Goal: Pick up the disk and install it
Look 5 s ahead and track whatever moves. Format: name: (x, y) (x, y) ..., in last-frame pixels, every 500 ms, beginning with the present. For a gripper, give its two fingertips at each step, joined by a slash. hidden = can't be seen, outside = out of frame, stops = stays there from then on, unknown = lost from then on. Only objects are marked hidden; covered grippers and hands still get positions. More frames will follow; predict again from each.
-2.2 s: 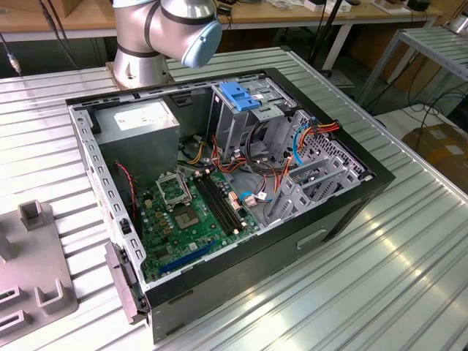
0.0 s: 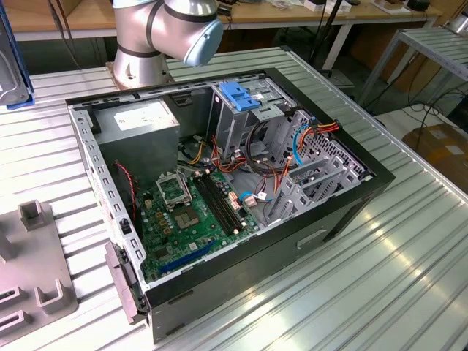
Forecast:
hard disk in blue caddy: (9, 62) (12, 60) (16, 57) (20, 54) (24, 52) (28, 52) (32, 52) (36, 51) (41, 51) (47, 51) (55, 50)
gripper: outside outside outside outside outside outside outside outside outside (5, 3)/(9, 17) (16, 3)/(21, 16)

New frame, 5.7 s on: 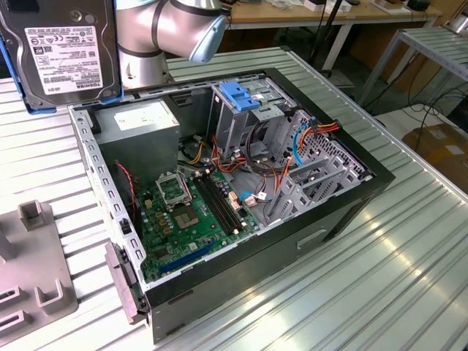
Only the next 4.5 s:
hard disk in blue caddy: (64, 49) (76, 49) (87, 48) (97, 48) (107, 48) (117, 48) (131, 48) (150, 47) (170, 47) (184, 46)
gripper: (29, 3)/(34, 16) (44, 3)/(50, 16) (59, 4)/(65, 16) (71, 5)/(78, 17) (81, 6)/(88, 18) (90, 8)/(98, 19) (114, 9)/(122, 20) (135, 10)/(144, 20) (152, 10)/(162, 20) (166, 10)/(175, 20)

